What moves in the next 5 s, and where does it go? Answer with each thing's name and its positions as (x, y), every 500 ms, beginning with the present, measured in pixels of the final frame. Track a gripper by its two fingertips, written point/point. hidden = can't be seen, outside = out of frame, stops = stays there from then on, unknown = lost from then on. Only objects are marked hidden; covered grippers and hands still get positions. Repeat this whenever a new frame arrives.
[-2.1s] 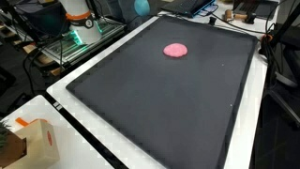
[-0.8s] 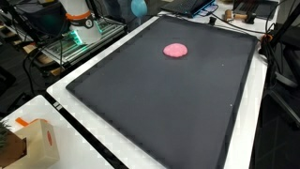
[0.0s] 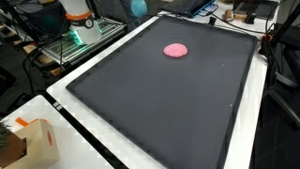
blue spoon with black handle: (139, 5) (139, 5) (139, 5) (150, 10) (161, 16) (169, 29) (175, 43) (180, 48) (182, 49) (183, 48) (185, 41)
gripper: outside outside outside outside (153, 12)/outside (163, 28)/(167, 16) (168, 43)/(172, 32) (171, 49)/(176, 38) (173, 50)/(178, 39) (174, 49)/(179, 38) (176, 41)/(181, 30)

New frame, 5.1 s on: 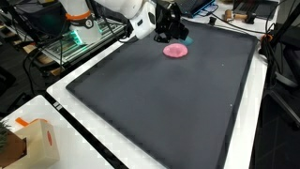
blue spoon with black handle: (186, 38) (180, 36) (174, 34) (169, 30) (166, 27) (167, 26) (167, 28) (167, 31) (166, 34) (165, 39) (164, 43)
gripper: (176, 38)/(182, 28) (177, 31)/(184, 21) (172, 30)/(178, 23) (166, 23)/(172, 17) (165, 19)/(171, 13) (165, 18)/(172, 14) (171, 11)/(178, 11) (172, 12)/(179, 15) (170, 20)/(177, 25) (170, 27)/(177, 32) (169, 31)/(176, 37)

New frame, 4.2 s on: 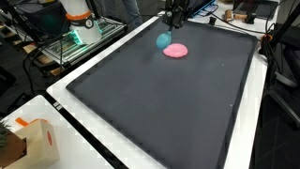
blue spoon with black handle: (165, 37) (164, 40) (163, 44) (162, 48) (163, 48) (164, 47) (165, 44) (165, 41) (165, 33) (164, 26) (164, 20)
gripper: (170, 23)/(177, 28) (169, 29)/(177, 34) (169, 33)/(176, 38) (168, 36)/(175, 41) (168, 36)/(176, 42) (170, 38)/(178, 43) (171, 36)/(179, 41) (170, 30)/(177, 33) (168, 21)/(177, 23) (165, 14)/(174, 14) (164, 7)/(173, 5)

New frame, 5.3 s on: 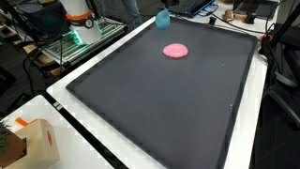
blue spoon with black handle: (164, 16) (164, 16) (165, 15) (168, 22) (170, 22) (176, 30) hidden hidden hidden hidden hidden
gripper: (164, 3)/(173, 2) (163, 3)/(173, 2) (166, 5)/(174, 1) (168, 16)/(174, 8) (170, 20)/(174, 9) (176, 31)/(179, 20) (178, 38)/(181, 27) (175, 43)/(178, 33) (176, 46)/(179, 36) (176, 46)/(179, 36) (174, 49)/(176, 39)

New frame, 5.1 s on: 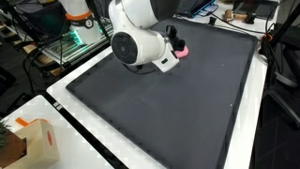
blue spoon with black handle: hidden hidden (179, 47) (179, 47) (179, 47) (179, 47) hidden hidden hidden (182, 36) (179, 29)
gripper: (174, 50)/(175, 39) (174, 52)/(175, 42) (173, 54)/(175, 44) (173, 54)/(175, 45) (173, 55)/(175, 45) (173, 54)/(175, 45) (173, 53)/(176, 44) (175, 50)/(178, 40) (179, 45)/(182, 35) (182, 35)/(184, 24) (180, 25)/(184, 16)

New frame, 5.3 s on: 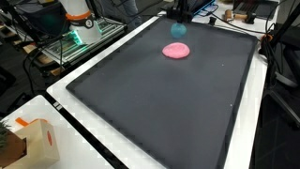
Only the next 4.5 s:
blue spoon with black handle: (179, 28) (177, 28) (176, 27) (176, 27) (177, 27) (177, 27) (172, 30) (167, 33) (163, 36) (161, 40)
gripper: (179, 23)/(183, 14) (178, 22)/(182, 15) (178, 20)/(182, 14) (178, 21)/(182, 14) (179, 19)/(183, 14) (181, 15)/(186, 14) (178, 17)/(183, 19) (172, 21)/(178, 25) (169, 23)/(176, 29) (168, 28)/(174, 35)

